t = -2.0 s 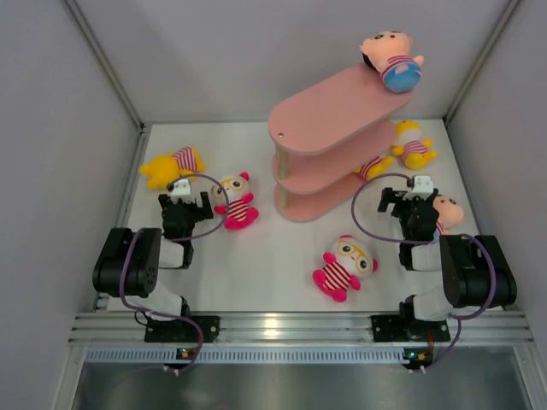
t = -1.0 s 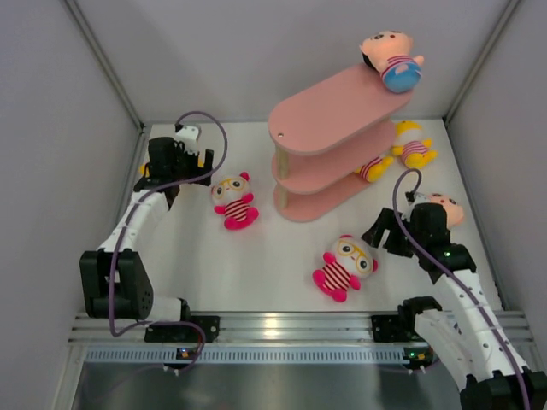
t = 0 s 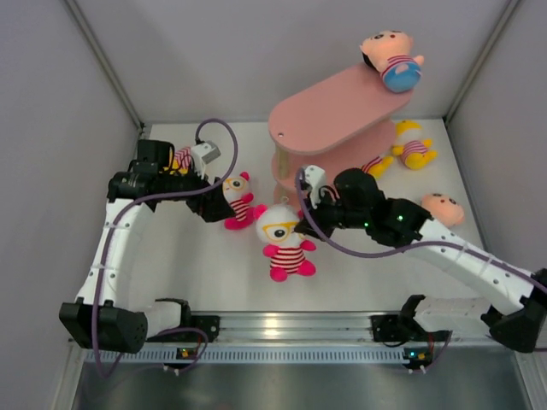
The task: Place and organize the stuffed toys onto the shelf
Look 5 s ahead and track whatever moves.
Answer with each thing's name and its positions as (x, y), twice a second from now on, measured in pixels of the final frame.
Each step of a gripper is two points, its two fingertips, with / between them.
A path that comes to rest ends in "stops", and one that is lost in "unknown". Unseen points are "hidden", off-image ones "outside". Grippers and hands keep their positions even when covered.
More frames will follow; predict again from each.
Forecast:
large pink and white panda plush: (284, 240) (253, 224) (250, 215) (254, 209) (265, 207) (312, 204) (316, 172) (313, 154) (316, 151) (318, 150) (325, 147)
robot's left gripper: (220, 197)/(236, 213) (225, 208)/(237, 227) (235, 213)/(236, 214) (237, 210)/(238, 211) (232, 205)/(240, 216) (218, 200)/(235, 215) (217, 200)/(235, 215) (217, 200)/(234, 215) (216, 202)/(233, 216) (215, 202)/(233, 216) (203, 196)/(224, 207)
robot's right gripper: (296, 227)/(297, 227) (256, 213)/(256, 212) (256, 223)/(268, 196) (277, 240)/(293, 225) (287, 225)/(287, 224) (339, 224)/(340, 223) (340, 188)/(340, 188) (331, 164)/(332, 164) (343, 156)/(344, 156) (339, 164)/(340, 163) (339, 165)/(360, 159)

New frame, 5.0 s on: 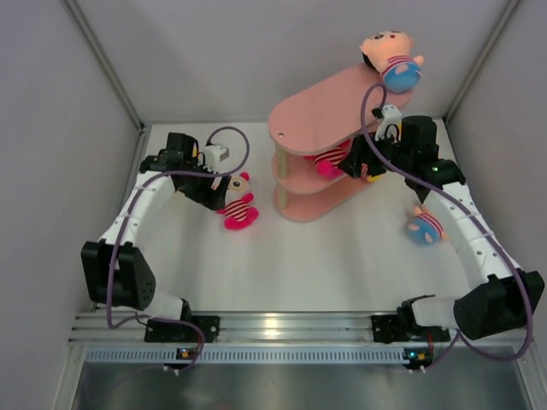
small pink and white panda plush: (235, 201) (236, 198) (230, 200) (218, 207) (223, 204) (288, 240) (367, 227) (407, 172) (395, 138) (374, 135) (370, 134)
robot's left gripper: (203, 196)/(224, 207) (221, 186)/(230, 194) (216, 198)/(216, 198) (209, 207)/(209, 207) (211, 203)/(212, 204) (197, 199)/(223, 210) (198, 197)/(224, 209) stops
robot's right gripper: (339, 165)/(360, 159) (348, 170)/(370, 159) (297, 215)/(316, 195) (234, 224)/(256, 209) (241, 214)/(241, 213) (299, 237)/(300, 237) (379, 233)/(380, 233) (429, 167)/(431, 167) (415, 133)/(416, 133) (393, 144)/(394, 144) (390, 143)/(391, 143)

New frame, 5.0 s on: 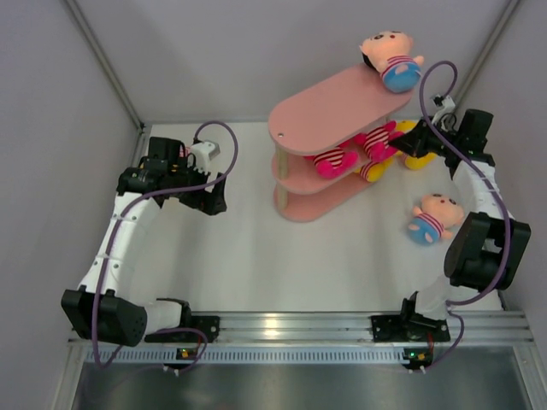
yellow plush with striped shirt: (413, 145) (413, 145) (413, 145) (413, 145) (413, 145) (419, 153) (413, 160) (362, 202) (338, 186) (333, 182) (330, 180)
robot's left gripper: (201, 196)/(226, 207) (201, 196)/(226, 207) (201, 196)/(225, 207) (193, 206)/(219, 216) (190, 212)/(215, 223) (190, 212)/(215, 222) (190, 208)/(215, 220) (187, 208)/(212, 222) (186, 209)/(212, 222) (184, 208)/(210, 220) (164, 172)/(190, 181)
robot's right gripper: (390, 142)/(391, 142) (383, 136)/(397, 133) (423, 121)/(450, 128) (427, 156)/(443, 172) (420, 161)/(427, 169) (432, 160)/(433, 160) (434, 175)/(434, 175) (378, 208)/(378, 208) (356, 191)/(356, 191) (348, 190)/(349, 190) (344, 182)/(355, 186)

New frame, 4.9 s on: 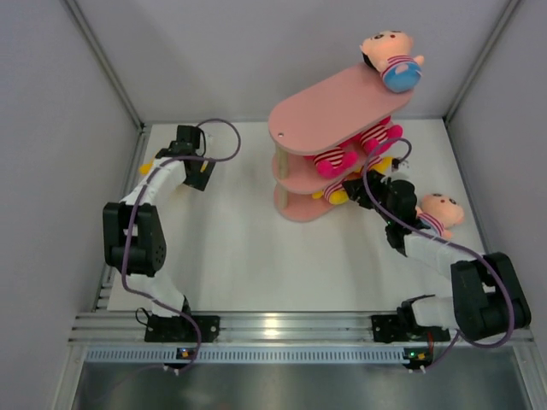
yellow plush with striped shirt: (172, 167) (177, 168) (182, 180) (190, 206) (197, 222) (199, 231) (242, 226) (295, 218) (318, 210) stops
robot's left gripper: (169, 176)/(195, 186) (145, 160)/(173, 160) (173, 170)/(173, 170) (188, 198)/(188, 198) (197, 216)/(197, 216) (196, 218)/(196, 218) (175, 211)/(201, 224) stops
robot's right gripper: (344, 183)/(354, 187) (346, 186)/(359, 189) (354, 182)/(368, 184) (312, 179)/(330, 166) (228, 233)/(241, 223) (220, 232)/(223, 232) (251, 254)/(252, 253) (322, 225)/(323, 224) (334, 217)/(335, 216) stops

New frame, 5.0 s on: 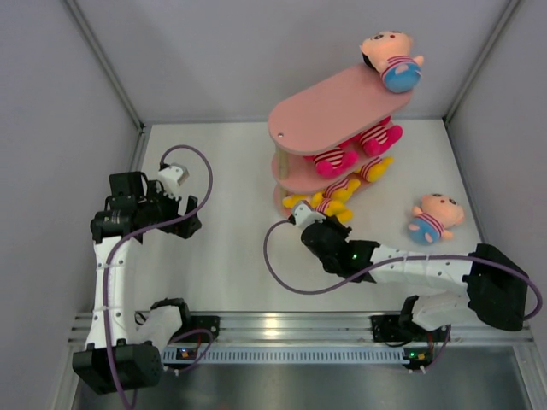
yellow plush with striped shirt: (317, 206) (318, 203) (310, 199) stops
robot's right gripper: (333, 217)/(334, 216) (334, 214)/(334, 214) (320, 215)/(321, 214) (315, 216)/(318, 210) (310, 225)/(320, 209) (337, 197)/(356, 191) (340, 188)/(356, 192) (344, 181)/(350, 183) (345, 178)/(354, 182) (346, 172)/(356, 179) (354, 175)/(354, 175)

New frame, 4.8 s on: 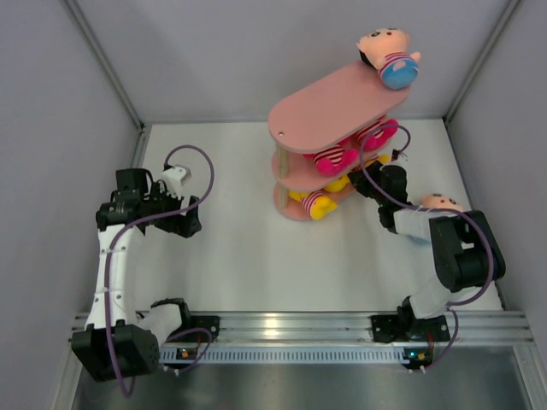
robot's right gripper: (350, 174)/(353, 176) (358, 171)/(361, 172) (362, 172)/(377, 183) (338, 208)/(349, 220) (325, 213)/(334, 225) (324, 215)/(324, 216) (325, 200)/(326, 200) (325, 198)/(325, 198) (325, 195)/(343, 195) (407, 209)/(433, 229) (423, 232)/(434, 245)

